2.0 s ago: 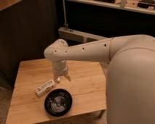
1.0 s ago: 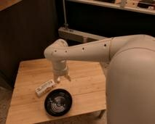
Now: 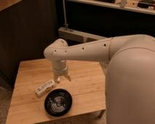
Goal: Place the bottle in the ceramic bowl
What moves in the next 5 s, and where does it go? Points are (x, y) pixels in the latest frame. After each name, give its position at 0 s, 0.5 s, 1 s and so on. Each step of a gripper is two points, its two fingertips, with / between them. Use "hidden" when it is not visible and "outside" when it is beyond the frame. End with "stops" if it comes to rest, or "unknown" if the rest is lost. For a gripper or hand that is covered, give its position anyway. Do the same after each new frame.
robot's right gripper: (55, 81)/(70, 79) (58, 74)/(72, 70) (60, 71)/(69, 63) (59, 73)/(64, 63) (56, 75)/(60, 64) (57, 76)/(54, 63) (58, 76)/(55, 62) (65, 73)/(61, 61) (62, 75)/(57, 64) (61, 80)/(54, 71) (62, 85)/(56, 75)

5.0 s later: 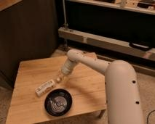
small white-labelled bottle: (47, 87) (47, 87) (47, 87) (47, 87) (48, 86) (50, 85) (57, 87) (57, 88) (56, 89) (55, 87) (59, 93)
black ceramic bowl: (58, 103) (58, 103) (58, 103) (58, 103) (58, 103) (58, 103) (62, 107) (63, 109) (64, 110) stops
robot's right gripper: (62, 85)/(56, 75) (61, 85)/(55, 76) (60, 85)/(54, 75) (58, 83)/(55, 77) (57, 80)/(57, 79) (59, 75)/(58, 74) (65, 78)/(65, 77) (71, 82)/(71, 81) (66, 81)/(66, 80) (65, 79)/(65, 78) (70, 84)/(70, 83)

